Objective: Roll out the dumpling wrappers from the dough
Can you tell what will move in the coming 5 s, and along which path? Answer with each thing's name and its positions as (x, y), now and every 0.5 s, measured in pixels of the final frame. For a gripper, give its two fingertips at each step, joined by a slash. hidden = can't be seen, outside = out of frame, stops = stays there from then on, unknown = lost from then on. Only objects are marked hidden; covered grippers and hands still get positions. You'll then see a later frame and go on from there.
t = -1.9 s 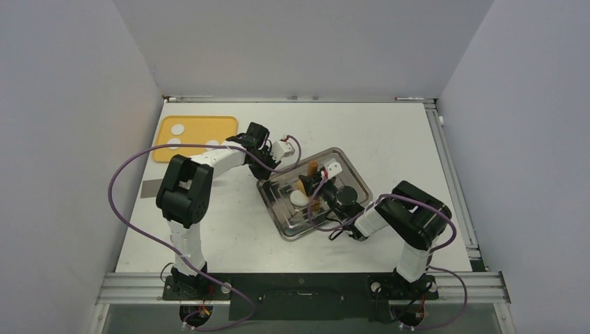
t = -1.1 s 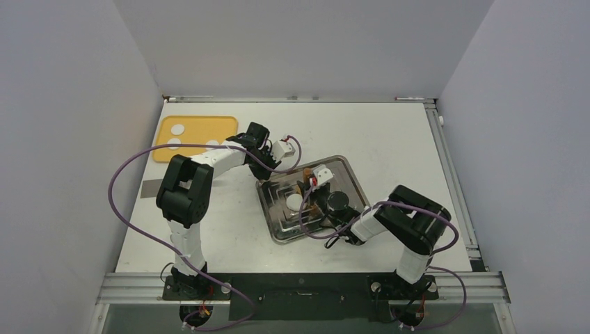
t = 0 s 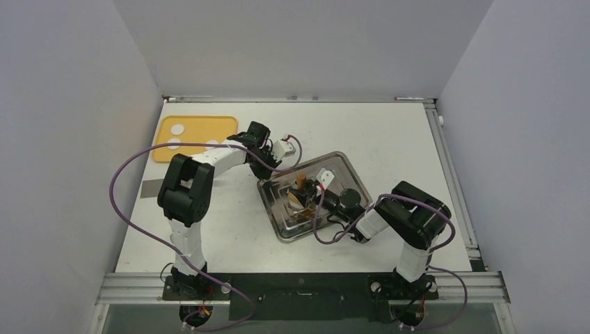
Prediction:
robot's right gripper: (289, 190)/(292, 185) (285, 189)/(288, 185) (289, 187)/(292, 183) (288, 183)/(291, 180) (289, 180)/(293, 177) (284, 201)/(288, 197) (276, 170)/(279, 165) (283, 184)/(285, 180) (287, 191)/(290, 187) (284, 192)/(288, 188) (280, 199)/(283, 195)

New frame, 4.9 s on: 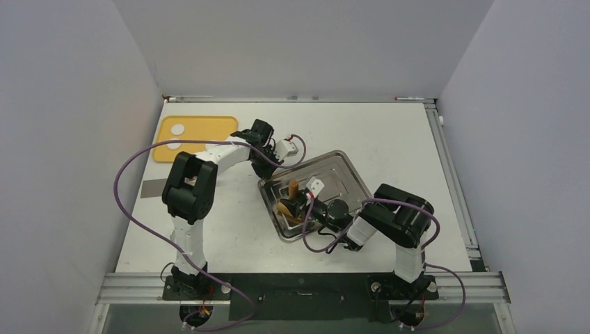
wooden dough roller: (289, 201) (287, 182) (297, 179) (300, 180) (294, 179) (297, 184) (297, 189) (297, 189) (297, 184) stops
robot's left gripper: (269, 178)/(270, 179) (268, 177)/(270, 180) (285, 149)/(289, 157) (298, 147)/(299, 165) (305, 162)/(303, 172) (305, 172)/(304, 176) (306, 173)/(305, 178) (303, 182)/(302, 187) (306, 161)/(306, 166) (306, 172)/(305, 177) (305, 179)/(305, 184)
robot's right gripper: (281, 199)/(284, 195) (277, 182)/(280, 178) (288, 181)/(291, 177) (288, 182)/(290, 178) (282, 179)/(284, 174) (285, 185)/(287, 181) (287, 185)/(290, 181) (285, 194)/(287, 191) (285, 172)/(288, 168) (288, 181)/(291, 177) (287, 189)/(290, 186)

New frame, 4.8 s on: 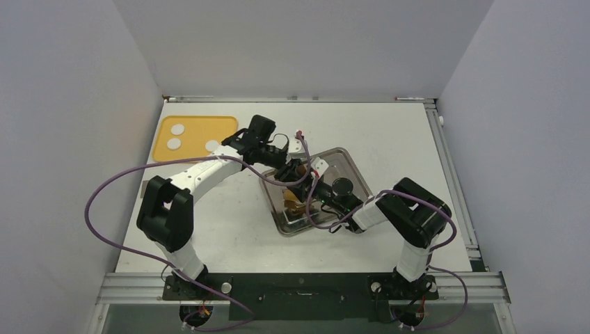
robot's left gripper: (305, 176)/(305, 181) (302, 181)/(302, 186) (305, 157)/(305, 162) (310, 170)/(310, 175) (308, 182)/(308, 187) (301, 167)/(302, 172) (305, 163)/(305, 168) (306, 173)/(306, 178) (307, 179)/(306, 184) (301, 190)/(301, 194) (297, 166)/(297, 170)
robot's right gripper: (288, 186)/(291, 182) (285, 193)/(288, 189) (289, 168)/(292, 164) (293, 181)/(297, 177) (291, 194)/(295, 190) (285, 180)/(289, 176) (292, 174)/(296, 170) (291, 182)/(295, 179) (289, 189)/(293, 186) (283, 202)/(286, 199) (281, 178)/(284, 174)

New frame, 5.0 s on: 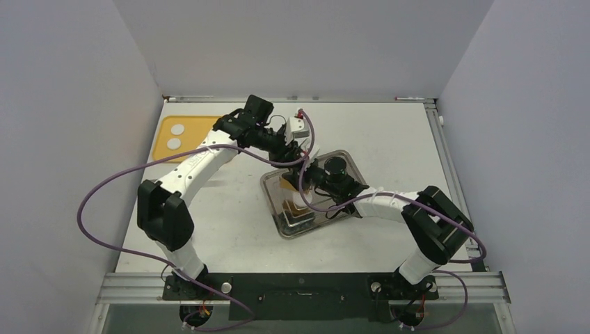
wooden dough roller: (293, 173) (297, 182) (298, 190) (296, 197) (293, 188) (297, 187) (299, 192) (295, 189) (296, 183) (299, 189) (297, 197)
robot's left gripper: (298, 162)/(299, 167) (305, 174)/(305, 178) (307, 180)/(307, 185) (304, 189)/(304, 194) (297, 175)/(298, 179) (305, 173)/(306, 178) (306, 186)/(306, 191) (299, 188)/(299, 192) (300, 161)/(301, 166) (305, 179)/(305, 183) (304, 189)/(304, 194)
robot's right gripper: (283, 174)/(286, 170) (292, 184)/(295, 181) (291, 189)/(295, 186) (287, 202)/(290, 199) (283, 186)/(286, 183) (292, 185)/(295, 181) (289, 198)/(292, 195) (284, 200)/(287, 197) (287, 173)/(290, 170) (291, 189)/(295, 186) (289, 200)/(292, 197)

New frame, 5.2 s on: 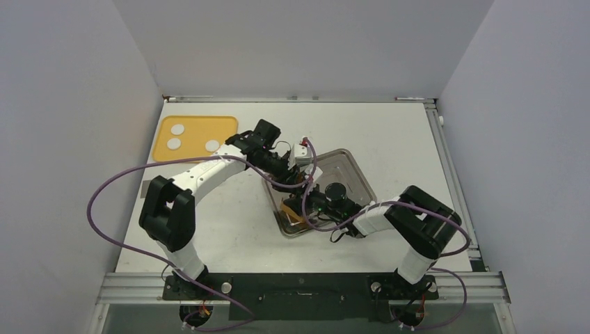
wooden dough roller: (295, 198) (299, 171) (307, 180) (304, 190) (298, 200) (294, 202) (298, 197) (308, 191) (301, 185) (294, 182) (294, 193)
white dough piece: hidden (301, 197) (301, 201) hidden hidden hidden hidden (299, 209) stops
robot's left gripper: (298, 188)/(298, 193) (303, 158)/(304, 163) (309, 174)/(310, 179) (305, 185)/(305, 190) (300, 193)/(300, 197) (295, 198)/(295, 202) (297, 179)/(297, 179) (293, 206)/(293, 206) (286, 174)/(288, 187) (294, 166)/(294, 181) (298, 177)/(299, 182)
robot's right gripper: (285, 200)/(288, 197) (291, 169)/(294, 165) (299, 183)/(302, 180) (294, 194)/(297, 191) (288, 202)/(291, 199) (283, 208)/(286, 205) (291, 180)/(295, 177) (300, 189)/(303, 186) (295, 182)/(299, 178) (282, 191)/(284, 186) (281, 202)/(282, 197)

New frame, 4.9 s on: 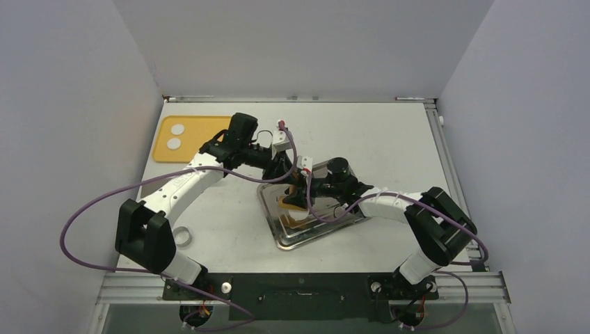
wooden dough roller: (294, 192) (294, 198) (295, 206) (294, 208) (294, 208) (294, 208) (295, 207) (295, 206) (294, 202) (298, 195) (300, 188)
robot's left gripper: (298, 177)/(298, 181) (299, 181)/(299, 185) (300, 191)/(300, 196) (300, 193)/(299, 197) (300, 193)/(300, 198) (301, 193)/(300, 198) (301, 189)/(301, 201) (302, 183)/(302, 192) (305, 184)/(304, 192) (307, 181)/(307, 185) (308, 177)/(308, 182)
robot's right gripper: (282, 201)/(283, 196) (282, 205)/(283, 200) (282, 205)/(287, 189) (291, 211)/(296, 197) (287, 210)/(290, 204) (285, 208)/(288, 200) (285, 206)/(286, 202) (285, 206)/(286, 202) (284, 200)/(285, 196) (287, 191)/(289, 187) (290, 186)/(293, 181)

